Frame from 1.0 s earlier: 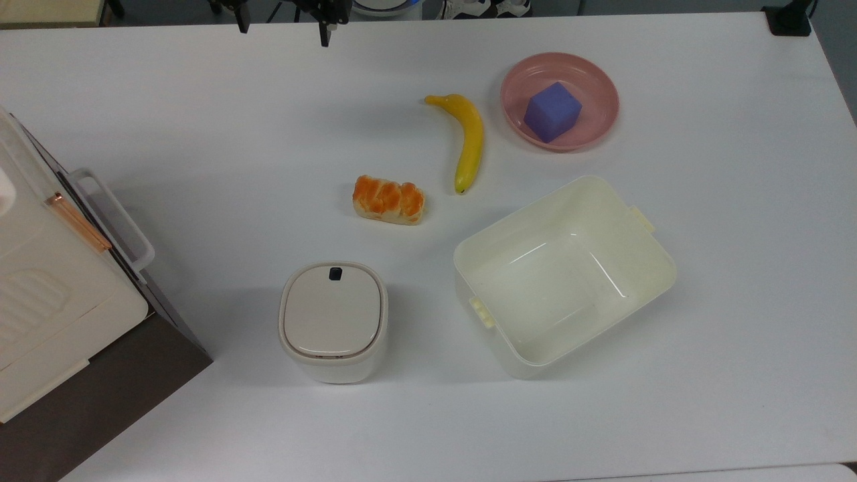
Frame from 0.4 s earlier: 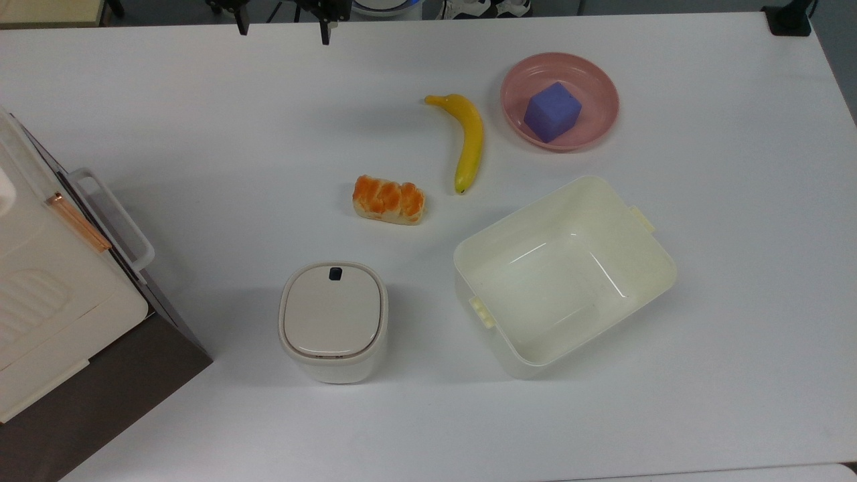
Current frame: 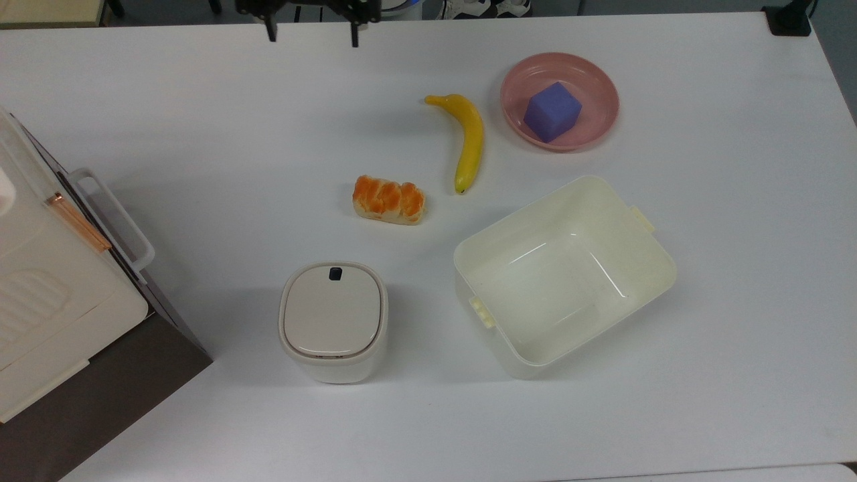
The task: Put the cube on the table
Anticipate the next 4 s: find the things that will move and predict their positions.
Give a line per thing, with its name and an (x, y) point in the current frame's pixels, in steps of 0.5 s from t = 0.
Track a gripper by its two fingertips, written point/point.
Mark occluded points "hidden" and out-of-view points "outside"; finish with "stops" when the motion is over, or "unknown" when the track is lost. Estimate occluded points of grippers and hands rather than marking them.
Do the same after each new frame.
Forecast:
purple cube: (552, 112) (552, 112) (552, 112) (552, 112) (552, 112) (548, 111) (503, 121) (424, 133) (384, 131)
gripper: (280, 37)/(354, 43) (376, 42)/(445, 36) (491, 35)/(547, 14) (540, 70)/(587, 45) (537, 116)/(573, 93) (539, 116)/(562, 102) (496, 118)/(523, 105) (399, 138)/(438, 124) (332, 119)/(393, 108)

